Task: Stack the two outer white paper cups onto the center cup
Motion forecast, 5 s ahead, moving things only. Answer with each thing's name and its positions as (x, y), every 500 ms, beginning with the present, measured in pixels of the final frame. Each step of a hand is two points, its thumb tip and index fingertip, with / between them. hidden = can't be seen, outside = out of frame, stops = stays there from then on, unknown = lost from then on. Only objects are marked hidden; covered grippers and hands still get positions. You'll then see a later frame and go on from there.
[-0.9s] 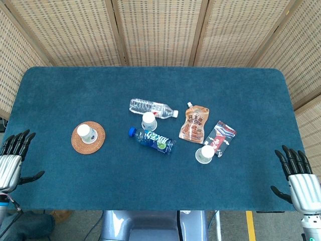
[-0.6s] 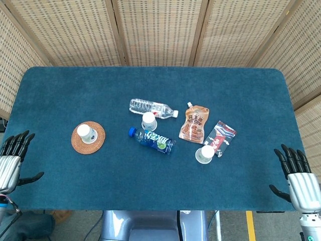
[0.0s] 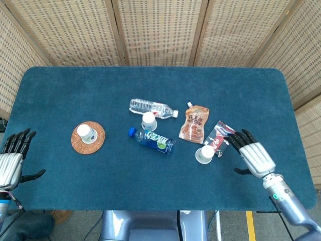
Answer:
white paper cup: (205, 154) (205, 154) (205, 154) (201, 152) (185, 133) (157, 120) (145, 116) (145, 117) (149, 119) stops
left robot hand: (45, 170)/(36, 132) (48, 168)/(39, 130) (48, 169)/(41, 131) (49, 169)/(42, 132) (49, 168)/(40, 131) (48, 167)/(39, 129) (46, 165)/(36, 128) (44, 164)/(34, 127) (43, 164)/(33, 127) (51, 160)/(43, 123) (67, 149)/(67, 116)
right robot hand: (234, 169)/(224, 138) (207, 165)/(194, 138) (208, 162)/(200, 144) (204, 159)/(198, 143) (187, 140)/(182, 124) (159, 128)/(153, 112) (147, 123)/(141, 108) (146, 123)/(137, 103) (152, 126)/(139, 98) (186, 128)/(171, 97) (234, 149)/(227, 116)

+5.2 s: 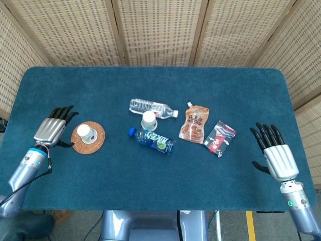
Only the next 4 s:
white paper cup: (87, 134) (87, 134) (88, 132) (101, 124) (131, 110) (144, 110) (147, 113) (149, 114) (150, 119)
left robot hand: (74, 144)/(79, 113) (80, 141)/(85, 121) (83, 137)/(87, 122) (96, 129)/(100, 114) (126, 115)/(131, 99) (138, 115)/(144, 99) (142, 117)/(147, 101) (143, 119)/(149, 104) (140, 123)/(151, 92)
right robot hand: (253, 162)/(250, 128) (256, 164)/(257, 129) (256, 163)/(258, 129) (256, 162)/(258, 128) (257, 162)/(260, 127) (258, 161)/(262, 127) stops

